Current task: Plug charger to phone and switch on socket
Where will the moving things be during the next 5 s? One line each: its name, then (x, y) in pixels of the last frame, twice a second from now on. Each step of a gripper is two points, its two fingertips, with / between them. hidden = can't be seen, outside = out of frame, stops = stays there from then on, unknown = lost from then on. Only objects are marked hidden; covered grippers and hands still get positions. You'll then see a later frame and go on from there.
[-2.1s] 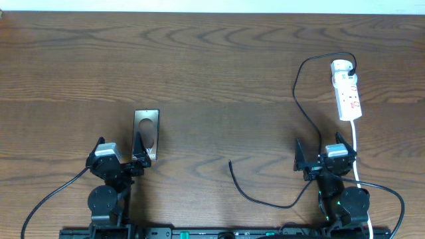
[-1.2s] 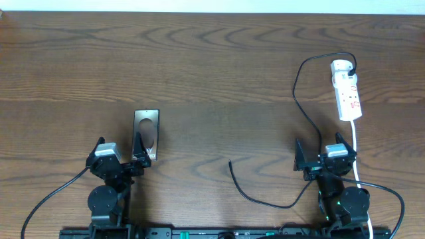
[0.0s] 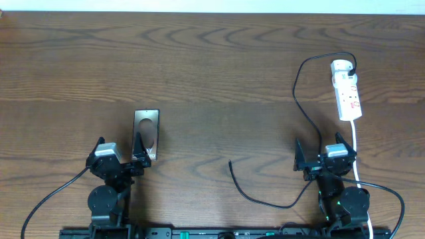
robot's left gripper: (106, 139)/(139, 135) (106, 139)/(139, 135) (99, 130)/(135, 127) (113, 90)/(147, 89) (127, 118)/(157, 115) (129, 121)/(158, 118) (129, 123)/(160, 121) (128, 129)/(158, 127) (129, 130)/(159, 128) (129, 123)/(159, 122) (130, 122)/(159, 121)

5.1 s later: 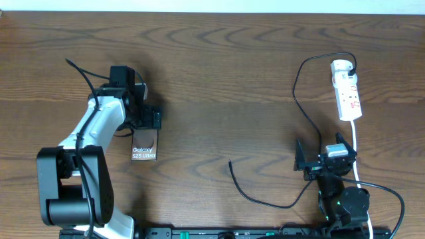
robot's left gripper: (130, 124)/(159, 123) (132, 125)/(161, 124) (132, 124)/(162, 125) (133, 128)/(162, 129) (133, 129)/(162, 129) (133, 132)/(162, 132) stops

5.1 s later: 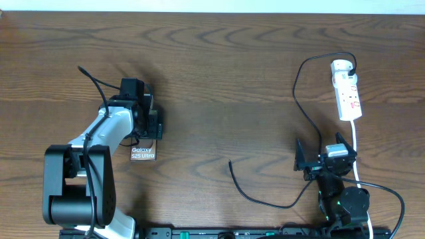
Galaxy smartphone: (144, 135) (144, 135) (144, 135) (144, 135) (144, 135) (142, 118) (157, 106) (165, 106) (172, 106) (180, 106) (156, 119)
robot's left gripper: (135, 132)/(159, 133) (137, 132)/(158, 133) (137, 132)/(158, 133) (137, 132)/(158, 133) (137, 132)/(158, 133) (131, 114)/(154, 112) (150, 109)/(166, 94) (171, 112)/(167, 86) (181, 117)/(176, 89) (181, 116)/(175, 88) (150, 113)/(150, 89)

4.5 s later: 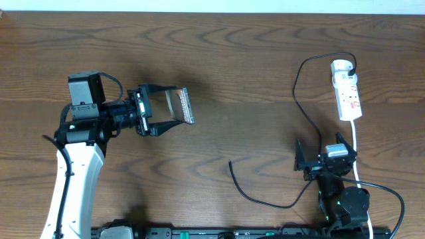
Galaxy smartphone: (180, 106) (156, 119) (135, 131) (130, 133) (130, 134) (130, 134) (132, 135) (139, 132) (149, 129) (155, 127) (161, 127)
robot's left gripper: (181, 116)/(175, 88) (150, 113)/(150, 89) (122, 142)/(127, 118) (119, 144)/(125, 119) (119, 144)/(124, 120) (119, 145)/(125, 121) (120, 145)/(125, 121) (130, 141)/(135, 117) (142, 140)/(143, 115) (154, 139)/(150, 114) (161, 140)/(159, 115)
robot's right gripper: (297, 140)/(334, 134) (297, 140)/(334, 134) (297, 140)/(334, 134) (297, 140)/(334, 134) (308, 130)/(350, 125) (282, 127)/(315, 116) (241, 94)/(242, 82) (207, 110)/(207, 109) (189, 121)/(191, 116) (172, 131)/(177, 122) (167, 134)/(172, 126)

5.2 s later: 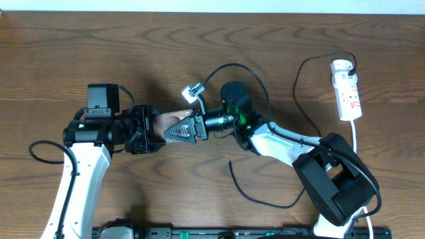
Galaxy smartphone: (164, 127) (164, 128) (165, 128) (166, 129) (167, 129) (167, 135) (166, 136) (176, 123) (177, 111) (176, 101) (175, 90)
robot's left gripper: (163, 140)/(161, 115) (163, 140)/(161, 115) (164, 140)/(162, 115) (165, 141)/(163, 115) (165, 141)/(163, 115) (165, 134)/(163, 119) (165, 137)/(163, 111) (168, 128)/(166, 96) (167, 118)/(167, 87) (163, 99)/(166, 71) (157, 86)/(164, 61)
robot's right gripper: (166, 134)/(170, 127) (167, 131)/(170, 127) (166, 132)/(170, 126) (166, 129)/(169, 125) (167, 127)/(169, 125) (167, 128)/(168, 128) (167, 131)/(168, 131) (177, 119)/(177, 119) (197, 88)/(197, 88) (192, 76)/(192, 77) (179, 85)/(179, 85)

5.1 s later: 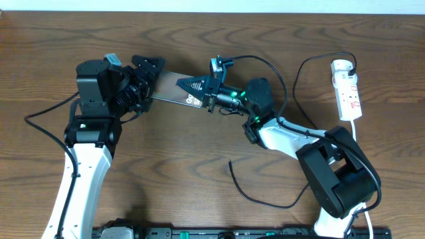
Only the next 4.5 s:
Galaxy smartphone: (175, 88) (170, 82) (167, 77) (166, 76) (167, 76) (154, 77) (122, 79) (112, 82) (119, 87) (133, 91)
robot's left gripper: (156, 83)/(163, 59) (155, 68)/(160, 51) (158, 62)/(159, 59) (159, 60)/(159, 59) (159, 61)/(159, 60) (152, 61)/(153, 60) (95, 63)/(94, 62) (102, 66)/(102, 65) (113, 74)/(113, 73) (128, 75)/(128, 74)
robot's right gripper: (178, 83)/(178, 83) (173, 77)/(173, 77) (173, 74)/(173, 75) (173, 74)/(173, 74) (173, 71)/(171, 79) (175, 64)/(168, 86) (185, 66)/(184, 80) (191, 100)/(211, 111) (222, 108)/(256, 109) (224, 157)/(250, 155)

